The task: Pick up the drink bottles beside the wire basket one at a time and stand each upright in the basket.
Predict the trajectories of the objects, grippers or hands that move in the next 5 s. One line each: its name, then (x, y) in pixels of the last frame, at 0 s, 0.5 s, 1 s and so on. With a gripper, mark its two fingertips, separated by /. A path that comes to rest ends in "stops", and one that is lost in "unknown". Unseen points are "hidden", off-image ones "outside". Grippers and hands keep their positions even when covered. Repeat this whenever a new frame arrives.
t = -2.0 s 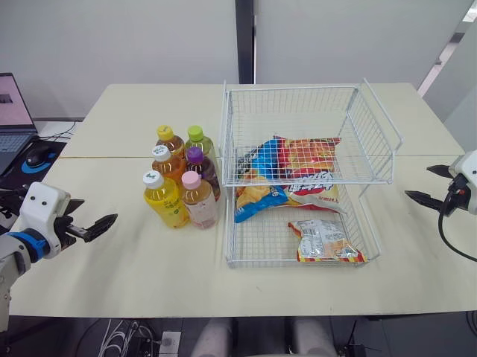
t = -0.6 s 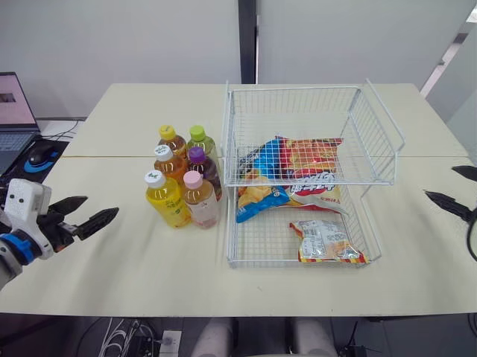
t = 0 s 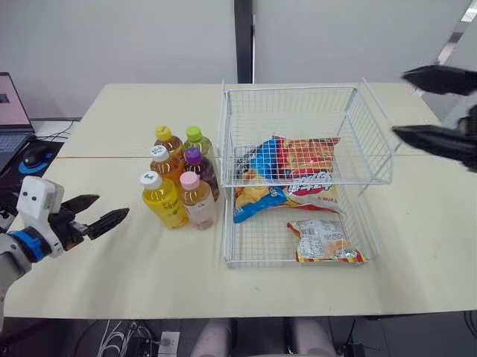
yellow drink bottle with white cap: (168, 202) (168, 202) (168, 202) (168, 202) (167, 202) (161, 202) (133, 198) (156, 150) (193, 91) (229, 32) (279, 56)
left gripper: (99, 196)/(129, 208) (92, 205)/(124, 220) (119, 180)/(155, 191) (137, 167)/(171, 176) (152, 168)/(171, 173) (146, 168)/(164, 174) (118, 159)/(133, 167) outside outside outside outside
right gripper: (401, 76)/(391, 129) (305, 127)/(315, 181) (301, 129)/(310, 182) (298, 130)/(308, 183) (298, 129)/(307, 181) (299, 128)/(308, 179) (301, 124)/(310, 176) (320, 120)/(325, 172) (345, 116)/(343, 168) (369, 112)/(361, 164) (394, 111)/(378, 159)

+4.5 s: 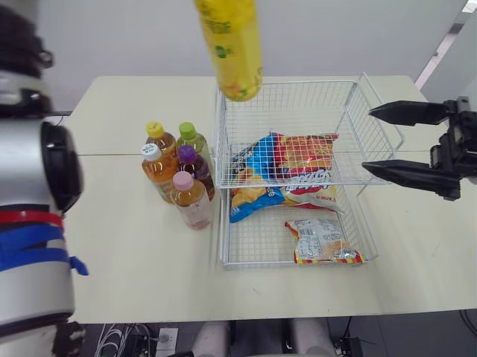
yellow drink bottle with white cap: (229, 32) (279, 56) (328, 80) (341, 93) (335, 95) stops
left gripper: outside outside (367, 32)/(382, 52) (366, 27)/(388, 54) (331, 5)/(349, 24) (248, 0)/(265, 28) (109, 33)/(139, 59) (49, 148)/(81, 163) (90, 155)/(126, 166) (112, 151)/(149, 160) (130, 146)/(166, 152)
right gripper: (369, 112)/(361, 164) (394, 111)/(378, 159) (419, 110)/(395, 154) (432, 107)/(403, 150) (433, 98)/(403, 142) (434, 86)/(404, 129) (412, 77)/(390, 125) (374, 95)/(365, 145) (343, 112)/(342, 162) (333, 117)/(335, 168) (329, 120)/(331, 170)

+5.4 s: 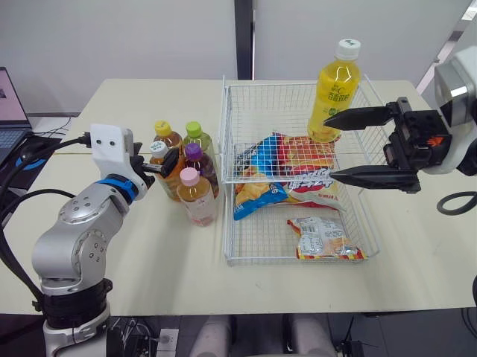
orange drink bottle with white cap: (170, 174) (170, 174) (167, 170) (144, 155) (122, 109) (152, 35) (270, 53) (292, 88) (293, 90) stops
left gripper: (142, 143)/(178, 148) (148, 142)/(181, 149) (153, 137)/(175, 141) (130, 116)/(151, 122) (102, 62)/(121, 66) outside (279, 6)/(294, 10) (299, 28)/(316, 48) (261, 16)/(282, 38) (224, 4)/(248, 27) (111, 60)/(147, 80)
right gripper: (323, 123)/(329, 175) (318, 120)/(326, 175) (320, 119)/(326, 173) (330, 113)/(333, 166) (346, 106)/(346, 158) (371, 104)/(365, 152) (393, 102)/(380, 149) (407, 100)/(389, 147) (405, 96)/(387, 145) (403, 91)/(384, 142) (363, 100)/(352, 150)

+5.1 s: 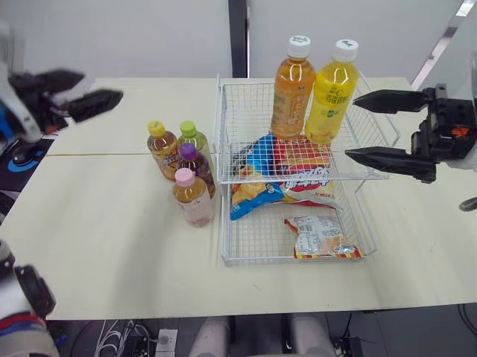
iced tea bottle with yellow cap: (171, 152) (171, 152) (171, 152) (171, 152) (171, 152) (171, 152) (171, 152) (162, 155) (121, 54) (229, 34) (243, 69)
left gripper: (85, 74)/(123, 94) (64, 159)/(103, 167) (85, 145)/(122, 153) (105, 130)/(142, 139) (125, 119)/(159, 127) (143, 117)/(168, 124) (160, 116)/(177, 121) (155, 120)/(169, 126) (107, 0)/(124, 0) outside (253, 22)/(270, 39)
right gripper: (353, 102)/(344, 152) (326, 111)/(323, 161) (321, 112)/(315, 162) (316, 113)/(308, 163) (311, 114)/(302, 164) (310, 115)/(301, 165) (309, 116)/(301, 167) (316, 113)/(306, 164) (358, 97)/(344, 149) (367, 99)/(354, 150) (373, 95)/(356, 144)

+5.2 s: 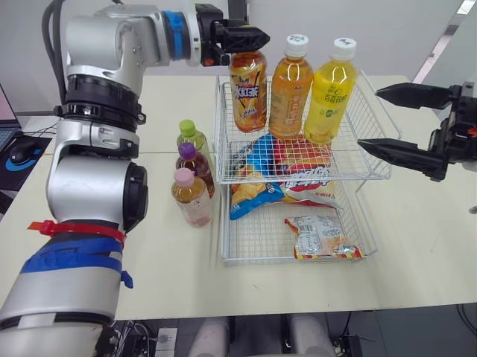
iced tea bottle with yellow cap: (248, 83) (255, 91) stops
pink-labelled bottle with pink cap: (198, 199) (198, 199) (198, 199) (198, 199) (198, 199) (198, 199) (198, 199) (198, 199) (198, 199) (145, 158) (161, 111)
left gripper: (253, 22)/(270, 39) (257, 27)/(282, 45) (216, 4)/(238, 8) (99, 30)/(133, 53) (60, 152)/(95, 169) (115, 177)/(150, 192) (167, 169)/(203, 183) (185, 163)/(216, 172) (194, 165)/(211, 171) (134, 112)/(152, 122) (150, 55)/(168, 61)
right gripper: (375, 93)/(357, 141) (385, 81)/(365, 130) (389, 76)/(368, 125) (380, 84)/(363, 136) (362, 110)/(356, 160) (332, 138)/(338, 191) (312, 153)/(326, 210) (311, 152)/(325, 209) (311, 152)/(324, 208) (316, 144)/(327, 200) (335, 132)/(340, 187)

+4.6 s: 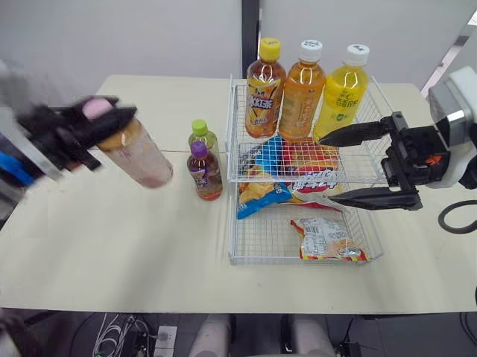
pink-labelled bottle with pink cap: (131, 147) (168, 102) (214, 72) (291, 106) (337, 125) stops
left gripper: (118, 99)/(137, 110) (158, 44)/(176, 49) (211, 9)/(227, 11) (316, 53)/(327, 64) (377, 77)/(388, 97) (368, 61)/(386, 87) (312, 11)/(334, 40) (157, 44)/(185, 76) (105, 133)/(140, 152) (148, 150)/(182, 165) (176, 136)/(211, 148)
right gripper: (317, 142)/(328, 198) (340, 130)/(343, 184) (362, 119)/(358, 172) (381, 118)/(372, 167) (396, 113)/(383, 159) (404, 104)/(388, 150) (404, 103)/(388, 151) (388, 108)/(378, 164) (334, 130)/(336, 193) (305, 145)/(309, 205) (318, 138)/(319, 197)

